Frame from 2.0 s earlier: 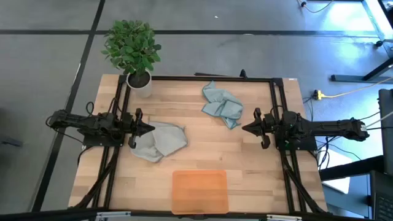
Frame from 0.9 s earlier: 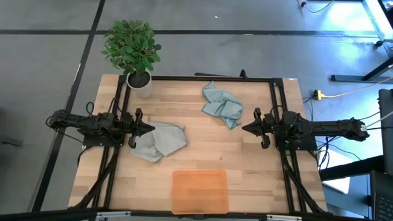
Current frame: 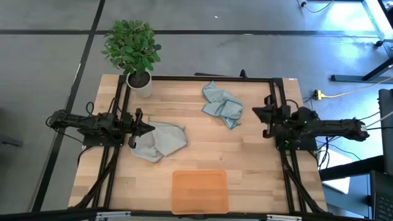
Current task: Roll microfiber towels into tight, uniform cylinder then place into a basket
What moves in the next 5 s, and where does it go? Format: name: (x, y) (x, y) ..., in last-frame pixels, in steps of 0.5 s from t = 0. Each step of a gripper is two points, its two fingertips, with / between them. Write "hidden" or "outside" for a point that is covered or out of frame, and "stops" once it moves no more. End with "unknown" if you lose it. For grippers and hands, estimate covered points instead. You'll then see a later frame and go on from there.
robot's left gripper: (155, 129)/(155, 129) (155, 129)/(155, 129) (148, 115)/(148, 115) (148, 112)/(148, 112) (148, 112)/(148, 112) (148, 112)/(148, 112) (148, 112)/(148, 112) (148, 112)/(148, 112) (148, 112)/(148, 112) (148, 112)/(148, 112) (147, 108)/(147, 108)
robot's right gripper: (252, 108)/(253, 108) (250, 94)/(251, 93) (240, 94)/(240, 93) (231, 103)/(231, 103) (223, 111)/(224, 110) (219, 118)/(223, 114) (218, 117)/(222, 112) (220, 115)/(223, 112) (221, 114)/(221, 114) (217, 109)/(217, 109) (217, 97)/(217, 97)

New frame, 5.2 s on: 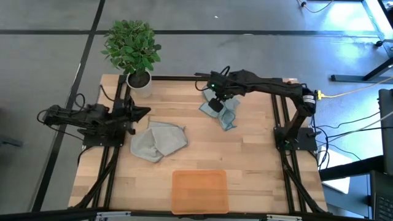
blue microfiber towel: (219, 106) (219, 106) (219, 106) (219, 106) (219, 106) (219, 106) (219, 106) (219, 106) (217, 107) (209, 105) (185, 104)
robot's left gripper: (152, 109)/(152, 109) (172, 114)/(172, 114) (190, 110)/(191, 110) (197, 112)/(198, 115) (199, 111)/(200, 114) (204, 107)/(206, 110) (200, 108)/(201, 110) (199, 111)/(200, 113) (198, 113)/(198, 113) (187, 101)/(187, 101) (178, 79)/(178, 79)
robot's right gripper: (219, 95)/(219, 95) (225, 91)/(225, 91) (227, 90)/(227, 90) (227, 90)/(227, 90) (226, 90)/(226, 90) (225, 89)/(225, 89) (225, 89)/(225, 89) (225, 89)/(225, 89) (226, 90)/(226, 90) (232, 87)/(232, 87) (235, 81)/(235, 81)

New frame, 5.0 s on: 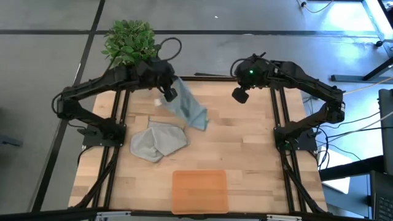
robot's right gripper: (235, 81)/(235, 81) (213, 97)/(213, 94) (191, 112)/(191, 106) (191, 133)/(189, 127) (186, 135)/(185, 129) (185, 129)/(185, 124) (186, 132)/(187, 127) (186, 125)/(187, 120) (186, 125)/(187, 123) (185, 124)/(186, 124) (185, 125)/(186, 121)

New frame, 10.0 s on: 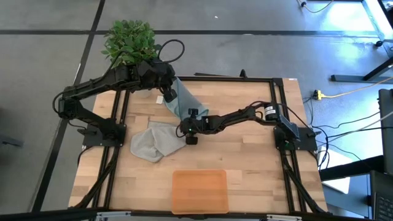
blue microfiber towel: (185, 104) (185, 104) (185, 104) (184, 103) (184, 103) (184, 104) (182, 105) (182, 106) (180, 109) (177, 110) (178, 106)
robot's left gripper: (176, 78)/(176, 78) (176, 78)/(176, 78) (176, 78)/(176, 78) (176, 78)/(176, 78) (176, 78)/(176, 78) (176, 78)/(176, 78) (176, 78)/(176, 78) (174, 80)/(174, 80) (168, 81)/(168, 81) (163, 87)/(163, 87) (164, 80)/(164, 80)
robot's right gripper: (184, 124)/(184, 124) (183, 126)/(183, 124) (182, 124)/(183, 120) (180, 118)/(181, 114) (180, 121)/(181, 117) (181, 122)/(182, 118) (181, 121)/(181, 121) (180, 118)/(180, 118) (183, 112)/(183, 112) (185, 112)/(185, 112) (198, 92)/(198, 92)

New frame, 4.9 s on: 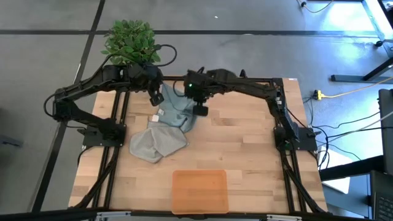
blue microfiber towel: (176, 109) (188, 94) (204, 77) (212, 71) (212, 71) (212, 88) (212, 106) (211, 112) (212, 116) stops
robot's left gripper: (162, 82)/(162, 82) (169, 65)/(169, 65) (173, 45)/(173, 45) (177, 40)/(177, 40) (180, 54)/(180, 54) (177, 82)/(177, 82) (176, 108)/(176, 108) (173, 129)/(173, 129) (176, 120)/(176, 120) (182, 127)/(182, 127) (182, 135)/(182, 138)
robot's right gripper: (195, 98)/(195, 98) (217, 70)/(217, 70) (237, 52)/(237, 52) (247, 41)/(247, 41) (246, 50)/(246, 50) (247, 72)/(247, 72) (245, 106)/(245, 106) (242, 129)/(242, 129) (240, 118)/(240, 118) stops

